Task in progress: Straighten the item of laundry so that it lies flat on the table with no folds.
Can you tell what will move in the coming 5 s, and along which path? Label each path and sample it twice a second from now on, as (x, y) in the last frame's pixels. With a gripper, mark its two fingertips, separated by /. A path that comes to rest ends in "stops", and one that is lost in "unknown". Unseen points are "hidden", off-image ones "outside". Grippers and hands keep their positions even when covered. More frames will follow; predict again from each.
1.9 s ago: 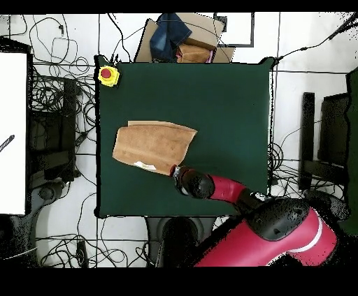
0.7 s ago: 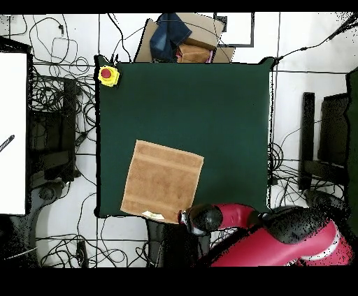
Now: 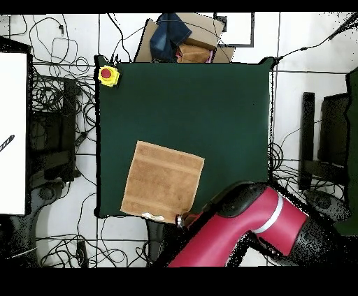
robot gripper: (177, 223)/(178, 217) (177, 223)/(178, 217) (177, 224)/(179, 217) (182, 224)/(183, 217) (189, 226)/(191, 219) (191, 223)/(193, 216) (189, 210)/(191, 203) (195, 197)/(198, 190) (206, 188)/(210, 182) (208, 184)/(211, 177) (206, 181)/(209, 174)

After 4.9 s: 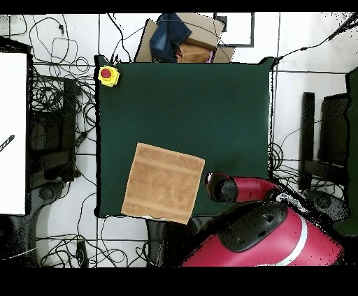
robot gripper: (206, 182)/(210, 175) (202, 177)/(206, 170) (203, 178)/(207, 171) (195, 176)/(200, 170) (177, 172)/(184, 167) (169, 173)/(177, 167) (168, 172)/(176, 168) (166, 173)/(174, 169) (164, 173)/(173, 171) (162, 174)/(171, 172) (160, 174)/(169, 172)

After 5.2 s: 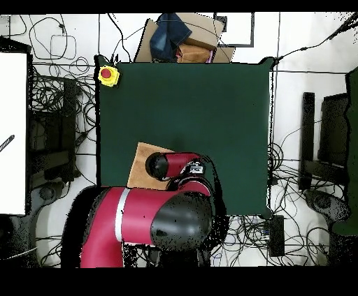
tan towel: (163, 184) (163, 184) (163, 184) (163, 184) (166, 182) (176, 176) (182, 172) (183, 171) (192, 164) (204, 159) (213, 157)
robot gripper: (159, 174)/(169, 172) (160, 174)/(169, 172) (160, 174)/(169, 172) (160, 173)/(169, 171) (166, 170)/(175, 170) (184, 163)/(193, 165) (189, 160)/(197, 161) (187, 157)/(196, 158) (195, 149)/(204, 150) (215, 147)/(228, 150) (228, 149)/(243, 153)

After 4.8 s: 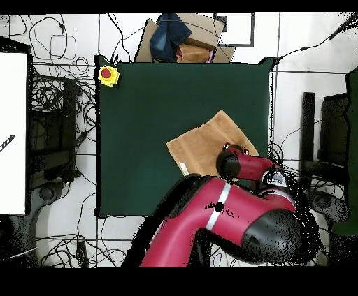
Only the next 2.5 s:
robot gripper: (227, 146)/(242, 150) (229, 153)/(246, 157) (228, 156)/(245, 158) (219, 172)/(237, 175) (216, 184)/(236, 188) (220, 190)/(238, 194)

